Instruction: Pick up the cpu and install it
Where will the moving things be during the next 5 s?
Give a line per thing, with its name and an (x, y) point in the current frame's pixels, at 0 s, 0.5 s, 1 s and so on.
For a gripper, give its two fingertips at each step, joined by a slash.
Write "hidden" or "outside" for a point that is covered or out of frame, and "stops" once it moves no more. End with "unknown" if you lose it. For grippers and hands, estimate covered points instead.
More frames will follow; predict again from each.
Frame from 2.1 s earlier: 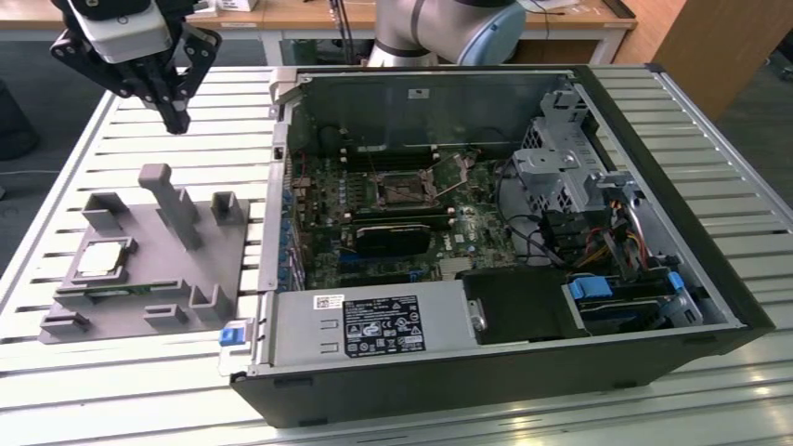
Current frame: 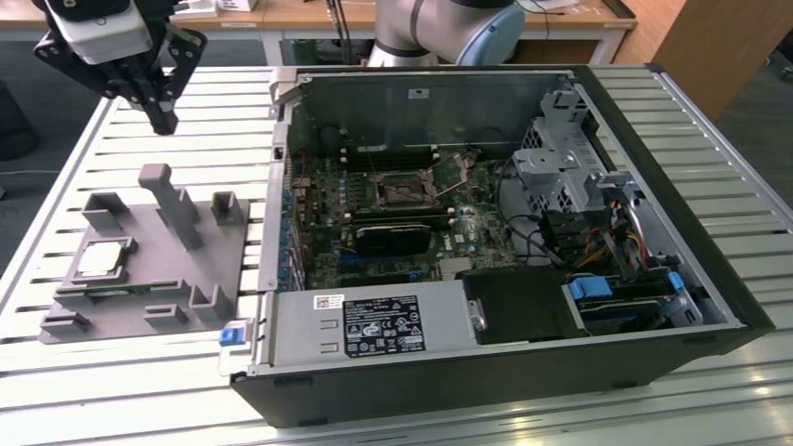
gripper: (174, 147)/(174, 147) (172, 147)/(171, 147) (168, 148)/(167, 148) (165, 148)/(165, 148) (163, 148)/(163, 148) (162, 148)/(161, 148) (160, 148)/(159, 148) (158, 149)/(157, 149) (156, 149)/(155, 149) stops

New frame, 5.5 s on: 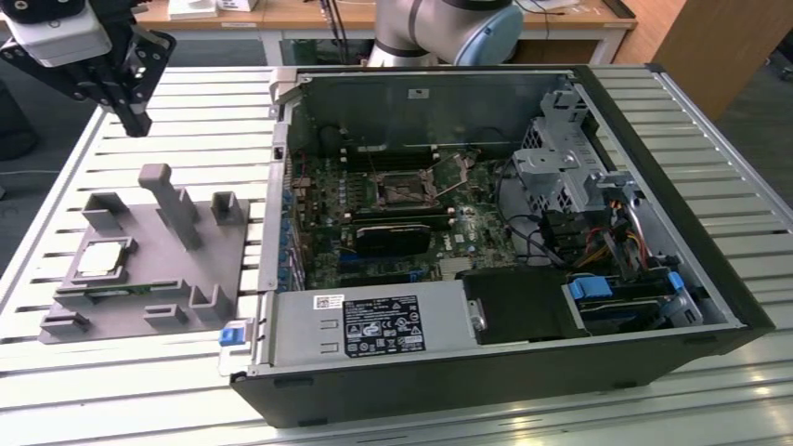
gripper: (148, 150)/(147, 150) (145, 150)/(144, 150) (141, 150)/(140, 150) (132, 151)/(131, 151) (124, 151)/(124, 151) (117, 152)/(117, 152) (111, 153)/(110, 153) (104, 153)/(104, 153) (97, 154)/(97, 154) (90, 154)/(89, 154) (81, 155)/(80, 155)

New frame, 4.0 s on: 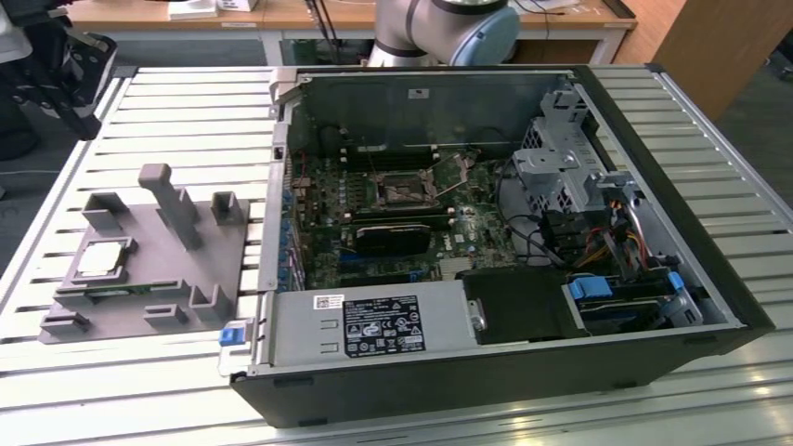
gripper: (97, 154)/(97, 154) (90, 154)/(89, 154) (81, 155)/(80, 155) (76, 156)/(75, 156) (70, 156)/(70, 156) (60, 158)/(60, 158) (52, 159)/(51, 159) (43, 160)/(42, 160) (31, 161)/(30, 161) (22, 162)/(21, 162) (23, 164)/(22, 164)

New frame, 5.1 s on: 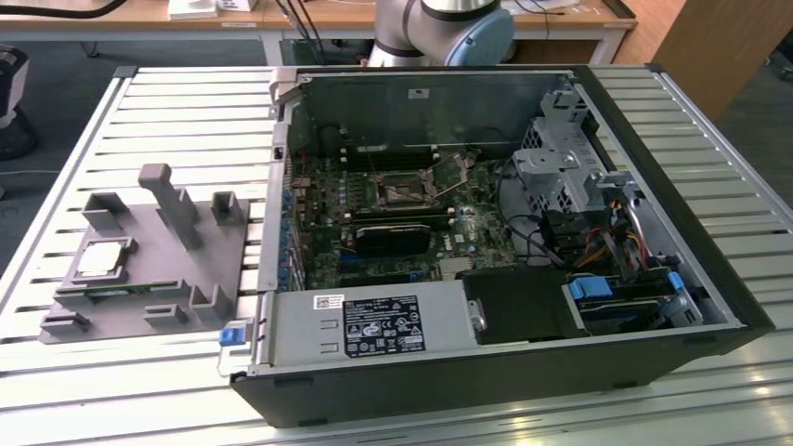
gripper: (23, 165)/(23, 165) (25, 166)/(24, 166) (25, 167)/(25, 167) (26, 168)/(26, 168) (27, 169)/(26, 169) (28, 170)/(28, 170) (30, 172)/(29, 172) (33, 174)/(29, 174) (44, 176)/(21, 176) (56, 178)/(12, 179) (65, 183)/(9, 184)

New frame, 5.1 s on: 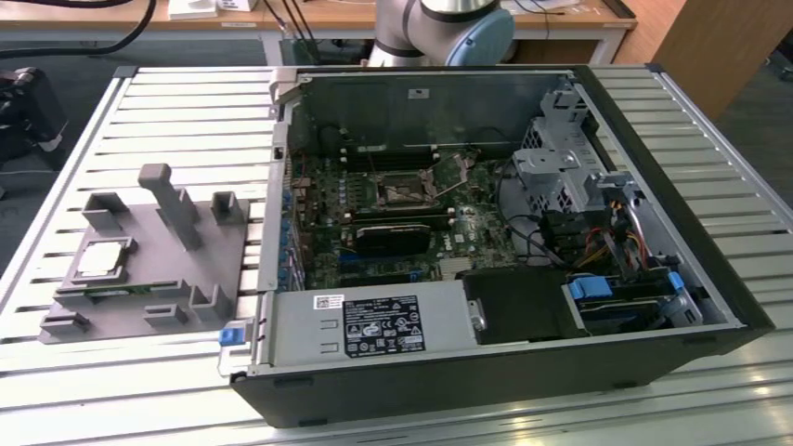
gripper: (66, 184)/(10, 185) (68, 186)/(13, 187) (70, 188)/(15, 189) (72, 190)/(17, 191) (73, 191)/(18, 192) (74, 193)/(20, 194) (76, 195)/(22, 196) (78, 197)/(24, 198) (80, 200)/(27, 201) (82, 206)/(29, 207) (83, 213)/(30, 214)

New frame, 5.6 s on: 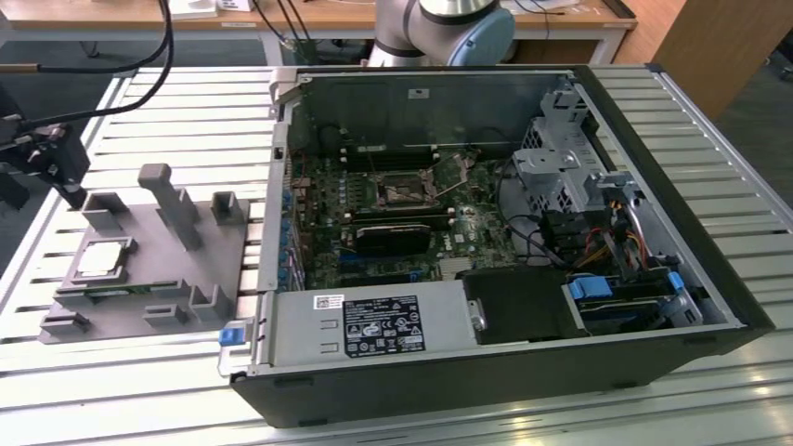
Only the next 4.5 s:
gripper: (86, 219)/(33, 220) (89, 224)/(37, 225) (94, 229)/(42, 230) (96, 233)/(45, 235) (98, 236)/(47, 240) (100, 244)/(49, 247) (106, 248)/(50, 252) (110, 252)/(55, 256) (113, 255)/(59, 259) (116, 257)/(63, 260)

